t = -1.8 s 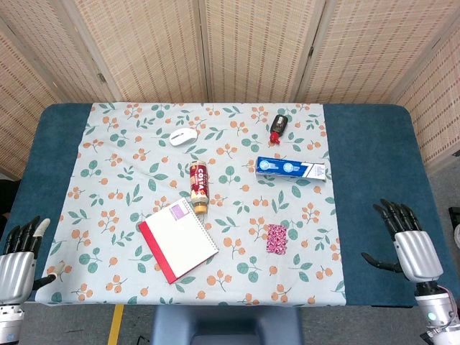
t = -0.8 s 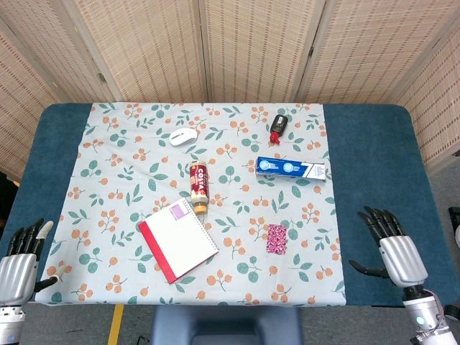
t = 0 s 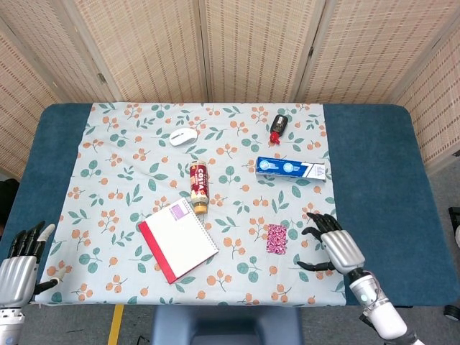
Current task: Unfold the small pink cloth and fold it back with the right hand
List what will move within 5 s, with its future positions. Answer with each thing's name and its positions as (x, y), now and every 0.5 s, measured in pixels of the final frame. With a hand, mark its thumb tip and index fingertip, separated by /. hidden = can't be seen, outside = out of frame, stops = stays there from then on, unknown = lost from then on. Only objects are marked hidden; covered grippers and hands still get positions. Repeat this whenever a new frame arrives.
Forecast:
pink patterned card: (277, 239) (277, 239) (277, 239) (284, 240) (290, 240) (294, 241) (294, 241) (305, 242) (303, 242) (299, 241) (298, 241)
pink patterned card: (277, 239) (277, 239) (277, 239) (285, 240) (294, 241) (307, 244) (307, 244) (316, 244) stops
right robot hand: (297, 262)/(302, 233) (275, 262)/(279, 234) (266, 263)/(269, 236) (274, 264)/(277, 238) (283, 266)/(287, 240) (296, 268)/(302, 242) (293, 269)/(298, 242) (301, 269)/(307, 243) (298, 270)/(303, 243) (293, 269)/(298, 243) (293, 266)/(299, 240)

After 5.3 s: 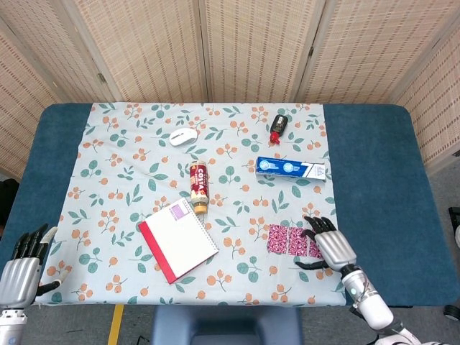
pink patterned card: (277, 239) (277, 239) (277, 239) (277, 239) (277, 238) (277, 238) (277, 238) (280, 238) (296, 239) (317, 242) (320, 243)
right robot hand: (295, 262)/(301, 236) (290, 259)/(291, 228) (282, 256)/(282, 224) (277, 255)/(278, 225) (277, 253)/(279, 224) (276, 253)/(277, 224) (275, 253)/(277, 224) (279, 253)/(279, 223) (294, 254)/(292, 225) (313, 256)/(313, 228) (318, 257)/(320, 229)

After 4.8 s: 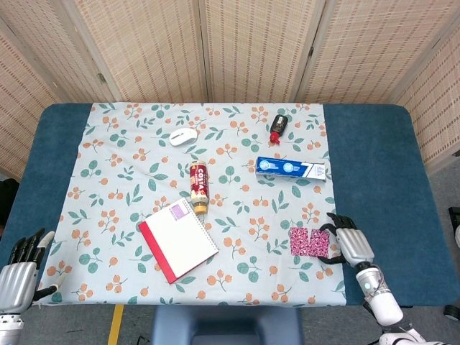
pink patterned card: (320, 243) (319, 243) (318, 242) (305, 241) (303, 242) (304, 242) (293, 242) (311, 243) (319, 244) stops
pink patterned card: (300, 241) (300, 241) (300, 241) (300, 241) (300, 242) (301, 242) (293, 242) (310, 243) (318, 244) stops
right robot hand: (318, 257)/(320, 229) (318, 258)/(320, 228) (310, 259)/(310, 227) (299, 257)/(296, 225) (296, 257)/(295, 226) (297, 257)/(295, 226) (290, 256)/(288, 226) (307, 257)/(307, 228) (315, 258)/(317, 229) (316, 259)/(317, 227) (324, 254)/(326, 219)

